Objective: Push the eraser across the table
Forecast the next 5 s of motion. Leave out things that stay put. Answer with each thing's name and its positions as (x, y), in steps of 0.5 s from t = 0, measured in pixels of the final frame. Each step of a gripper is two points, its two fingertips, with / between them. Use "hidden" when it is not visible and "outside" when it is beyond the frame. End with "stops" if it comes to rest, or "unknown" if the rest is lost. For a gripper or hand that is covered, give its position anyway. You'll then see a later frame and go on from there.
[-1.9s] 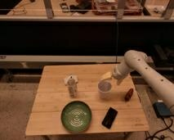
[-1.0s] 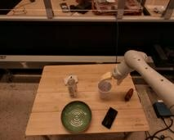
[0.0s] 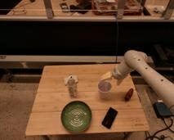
robot's right gripper: (116, 84)/(101, 82) (116, 84)/(101, 82) (124, 85)/(108, 83) (131, 104)/(117, 103) (132, 109)/(118, 108) (131, 111)/(117, 110) (132, 112)/(119, 110) (134, 112)/(117, 109) (133, 113)/(118, 110) (127, 115)/(123, 115) (122, 119)/(121, 119)

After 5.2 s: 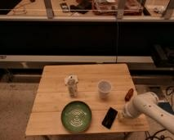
black rectangular eraser: (110, 118) (108, 118) (105, 118) (104, 118) (102, 119) (101, 118) (101, 118) (101, 118) (101, 118) (101, 118) (100, 116)
robot's right gripper: (120, 118)/(119, 118) (116, 119)/(115, 119) (112, 118)/(111, 118) (110, 119)/(109, 119) (108, 119)/(107, 119) (109, 121)/(108, 121) (113, 128)/(112, 128) (110, 132)/(109, 132) (105, 130)/(104, 131) (105, 131)/(104, 132) (104, 129)/(103, 129)

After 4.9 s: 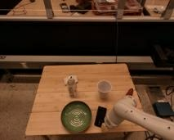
black rectangular eraser: (100, 117) (100, 113) (99, 109) (98, 107) (98, 104) (98, 100) (98, 99) (98, 97) (98, 95) (98, 93) (98, 90)
clear plastic cup: (104, 89) (104, 89) (104, 89) (105, 89) (105, 88) (106, 86) (107, 84) (107, 83) (108, 81) (109, 80) (110, 79)
robot's right gripper: (104, 129)/(103, 130) (103, 125)/(102, 126) (101, 119)/(100, 120) (99, 118)/(98, 118) (98, 114)/(97, 114) (97, 110)/(96, 110) (98, 106)/(97, 107) (98, 106)/(98, 106) (98, 104)/(97, 104) (96, 101)/(96, 101) (95, 97)/(94, 97)

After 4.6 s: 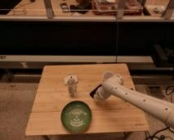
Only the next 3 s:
black rectangular eraser: (98, 92) (98, 90) (98, 89) (98, 89) (98, 89) (98, 88) (99, 86)
robot's right gripper: (96, 100)/(95, 100) (95, 96)/(94, 97) (101, 95)/(100, 95) (107, 95)/(106, 95) (103, 96)/(102, 96) (99, 94)/(98, 94) (97, 91)/(96, 91)

